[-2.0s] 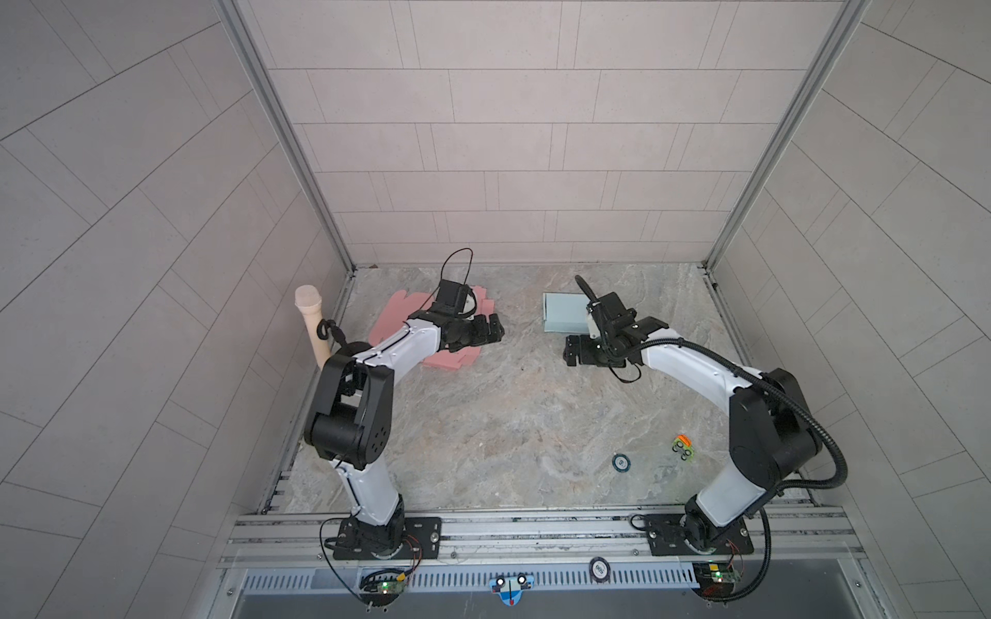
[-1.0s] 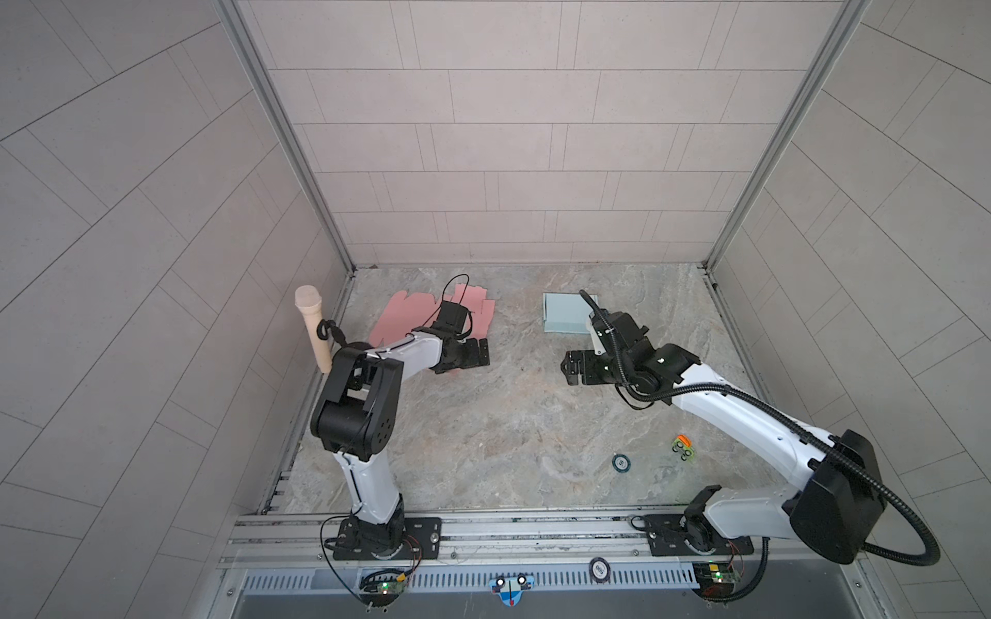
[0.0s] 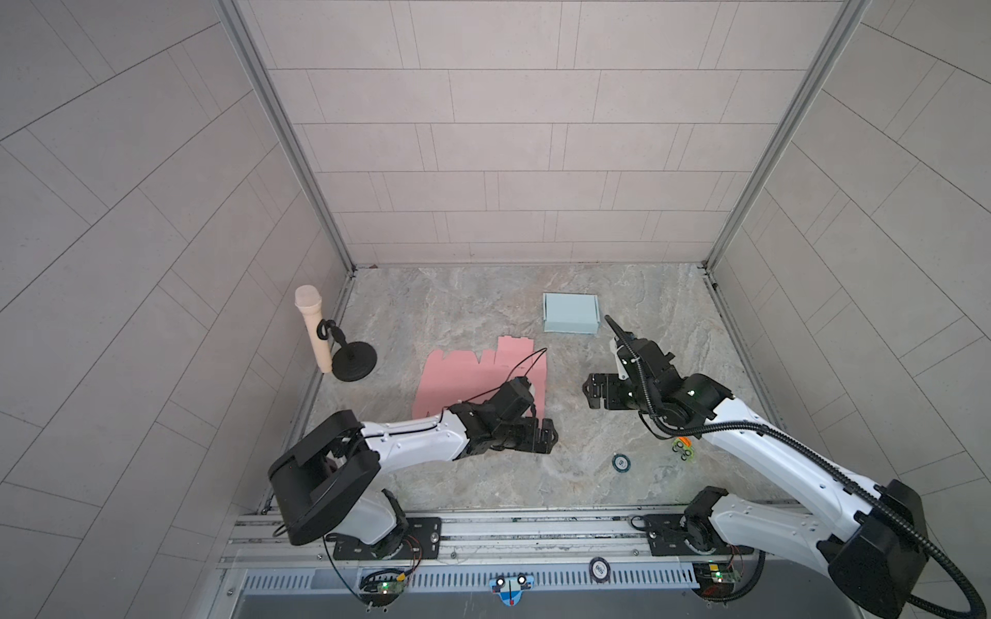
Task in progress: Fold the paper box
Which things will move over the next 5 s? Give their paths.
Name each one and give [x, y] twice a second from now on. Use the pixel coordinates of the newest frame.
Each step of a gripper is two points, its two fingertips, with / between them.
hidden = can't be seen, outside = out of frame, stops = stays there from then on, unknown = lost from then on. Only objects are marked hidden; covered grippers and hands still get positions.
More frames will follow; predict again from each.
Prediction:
pink paper box: [485, 390] [487, 393] [490, 395] [500, 409] [506, 419] [508, 418] [508, 418] [510, 418] [516, 417] stops
left gripper: [550, 452]/[554, 429] [540, 442]/[544, 420] [530, 433]/[534, 411] [540, 443]/[544, 422] [532, 438]/[537, 417] [517, 423]/[521, 405] [513, 422]/[516, 407] [508, 418]/[511, 403] [493, 405]/[496, 390] [488, 392]/[491, 379] [499, 383]/[504, 371]
right gripper: [588, 407]/[585, 381] [576, 413]/[573, 388] [564, 420]/[561, 396] [560, 422]/[557, 399] [560, 416]/[557, 394] [557, 409]/[554, 389] [554, 404]/[551, 388] [559, 406]/[556, 388] [565, 411]/[561, 392] [570, 418]/[565, 397] [574, 423]/[567, 401]

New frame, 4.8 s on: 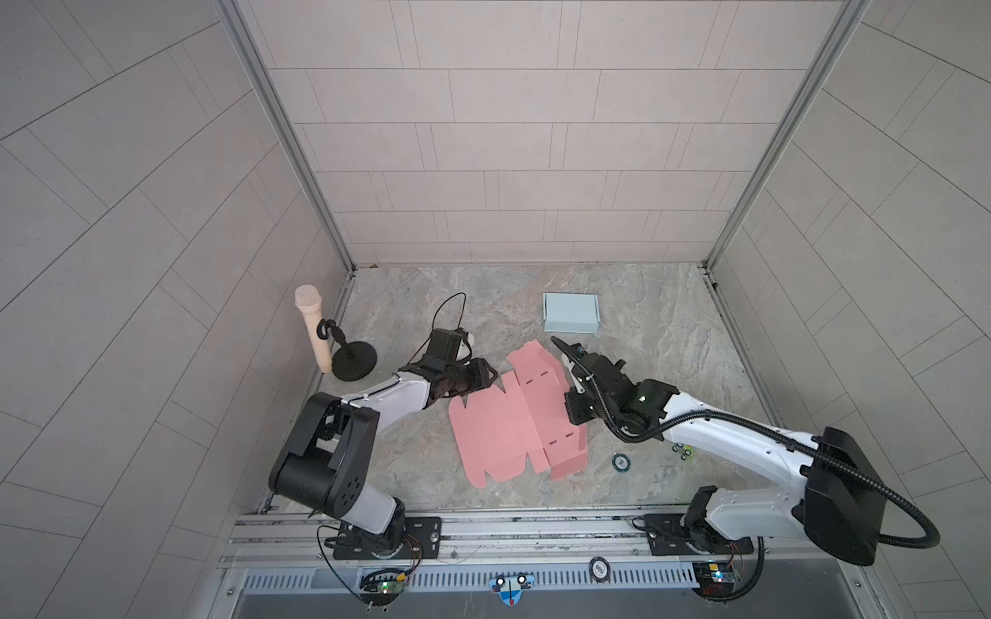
left gripper: [492, 384]/[497, 373] [509, 381]/[516, 368] [519, 382]/[525, 371] [520, 385]/[526, 374] [528, 385]/[534, 374] [536, 397]/[543, 387] [533, 400]/[541, 389] [503, 367]/[509, 356] [487, 356]/[493, 347] [492, 375]/[499, 364] [495, 393]/[502, 381]
right gripper: [573, 422]/[567, 401] [574, 424]/[568, 401] [576, 424]/[568, 401] [578, 424]/[570, 401] [579, 426]/[571, 401] [579, 426]/[571, 401] [577, 427]/[568, 406] [561, 425]/[551, 411] [544, 424]/[536, 414] [545, 406]/[539, 397] [547, 398]/[540, 389]

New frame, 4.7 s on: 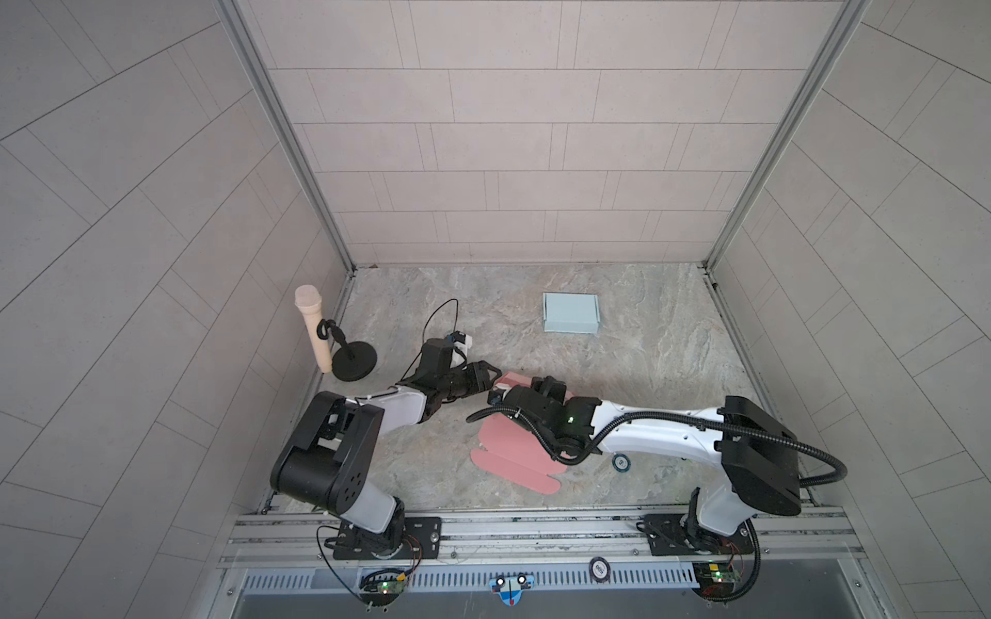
pink paper box: [523, 435] [528, 435] [532, 436] [534, 438] [534, 441] [534, 444] [539, 444] [540, 436] [539, 432] [543, 430] [545, 424]
left gripper: [494, 382]/[502, 371] [496, 400]/[502, 388] [498, 417]/[502, 405] [499, 425]/[502, 413] [499, 428]/[503, 415] [500, 430]/[505, 417] [502, 427]/[505, 413] [502, 427]/[505, 414] [503, 427]/[505, 415] [499, 418]/[500, 402] [479, 400]/[484, 378]

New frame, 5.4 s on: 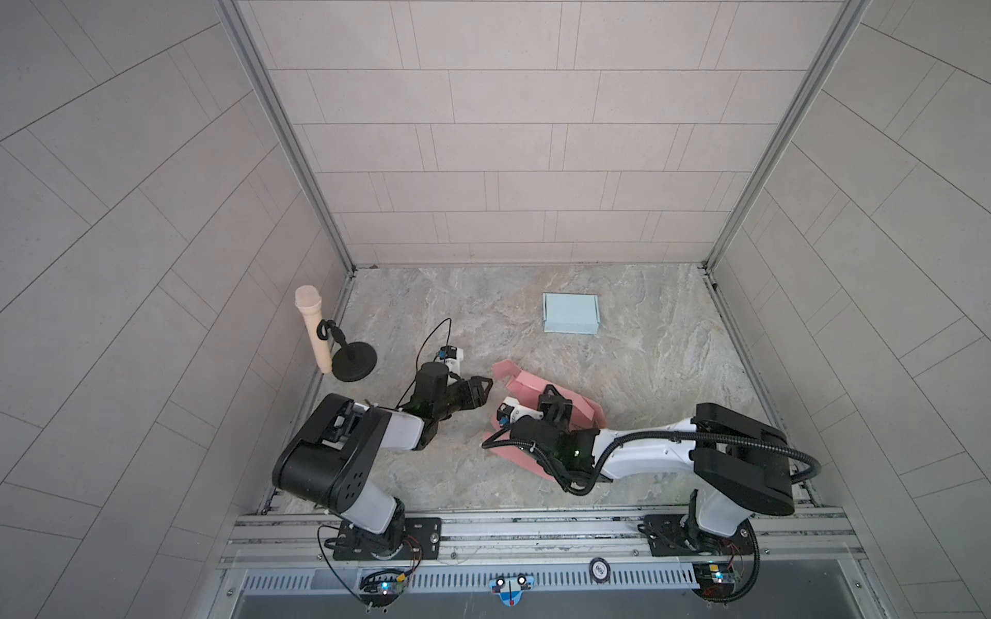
pink paper box: [543, 422] [542, 425] [541, 428] [540, 431] [539, 434] [538, 436] [537, 437] [534, 440] [531, 447] [531, 453] [536, 455]
left gripper: [486, 399]/[492, 381] [493, 399]/[499, 381] [499, 398]/[506, 382] [505, 401]/[511, 386] [509, 415]/[511, 403] [512, 409]/[517, 397] [514, 411]/[520, 399] [515, 413]/[519, 402] [516, 420]/[520, 406] [516, 429]/[519, 412] [517, 432]/[522, 413]
right gripper: [556, 398]/[550, 385] [556, 397]/[550, 385] [556, 397]/[550, 384] [555, 397]/[549, 384] [553, 399]/[547, 388] [552, 402]/[544, 390] [551, 404]/[543, 391] [548, 407]/[541, 395] [546, 419]/[538, 406] [545, 446]/[534, 427] [540, 424]/[528, 405]

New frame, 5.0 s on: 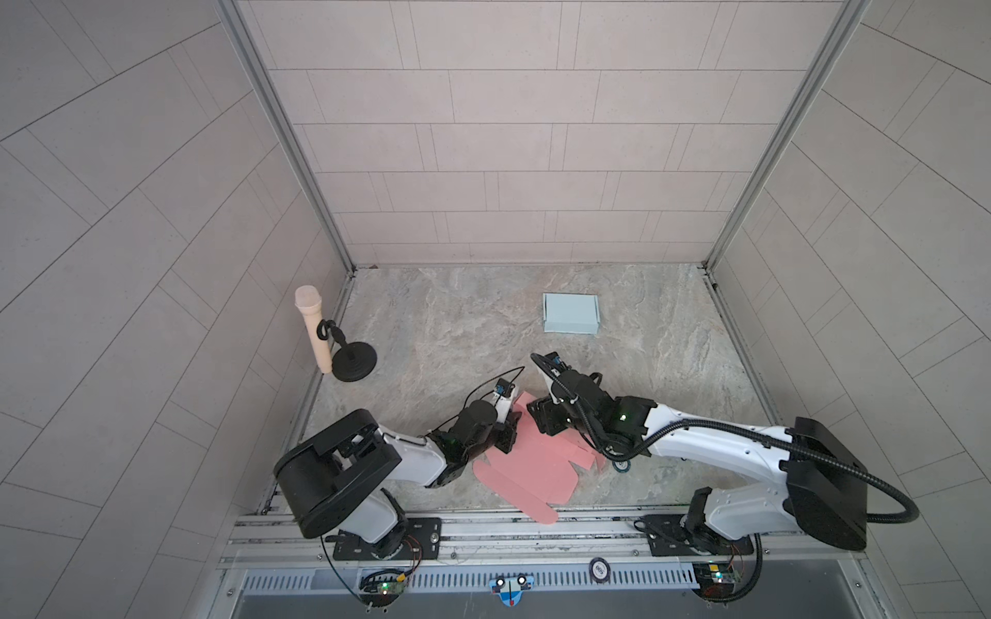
pink paper box: [536, 455] [528, 453] [528, 452] [531, 453] [533, 453] [535, 453] [537, 452] [541, 430] [531, 409] [525, 405] [524, 404]
left gripper: [517, 432]/[522, 413] [517, 429]/[522, 412] [520, 425]/[524, 408] [521, 425]/[526, 408] [523, 424]/[527, 407] [524, 424]/[529, 406] [526, 423]/[529, 406] [512, 410]/[513, 389] [494, 402]/[491, 376] [487, 404]/[480, 377] [484, 404]/[479, 376]
right gripper: [540, 424]/[528, 405] [533, 421]/[522, 405] [535, 420]/[525, 403] [538, 419]/[527, 402] [540, 418]/[529, 401] [541, 417]/[531, 400] [543, 415]/[532, 398] [569, 391]/[557, 369] [576, 392]/[562, 365] [555, 393]/[549, 368] [552, 392]/[549, 366]

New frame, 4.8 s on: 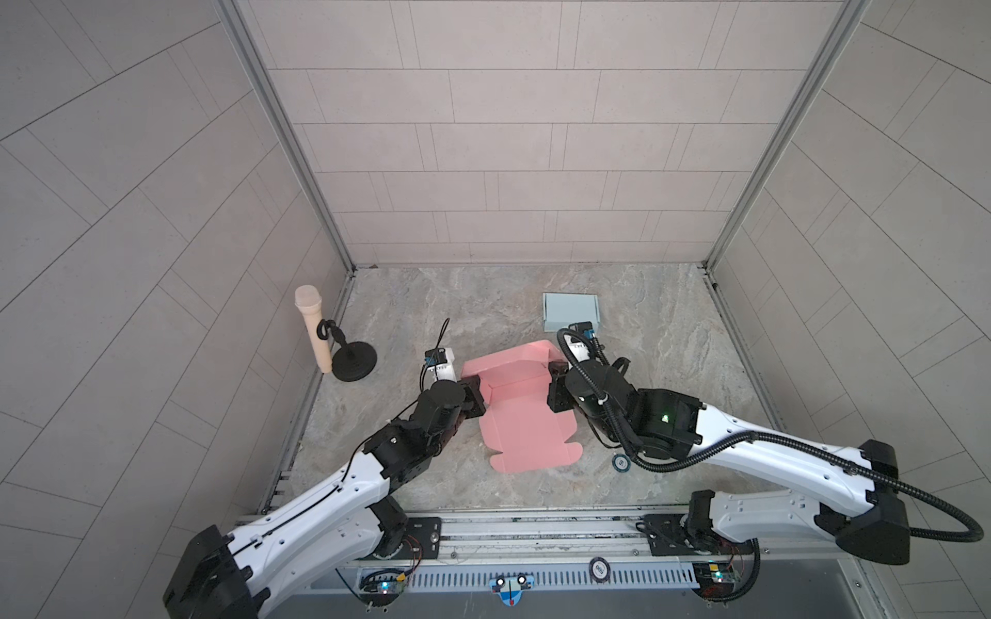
left gripper: [485, 404]/[478, 376] [484, 403]/[481, 376] [483, 402]/[483, 376] [471, 388]/[476, 371] stops
right gripper: [551, 392]/[550, 365] [553, 392]/[548, 367] [554, 393]/[545, 370] [570, 383]/[581, 369] [563, 379]/[580, 367] [548, 376]/[563, 364] [554, 379]/[563, 371] [545, 382]/[554, 372] [535, 381]/[547, 369] [525, 374]/[539, 365] [545, 374]/[558, 363]

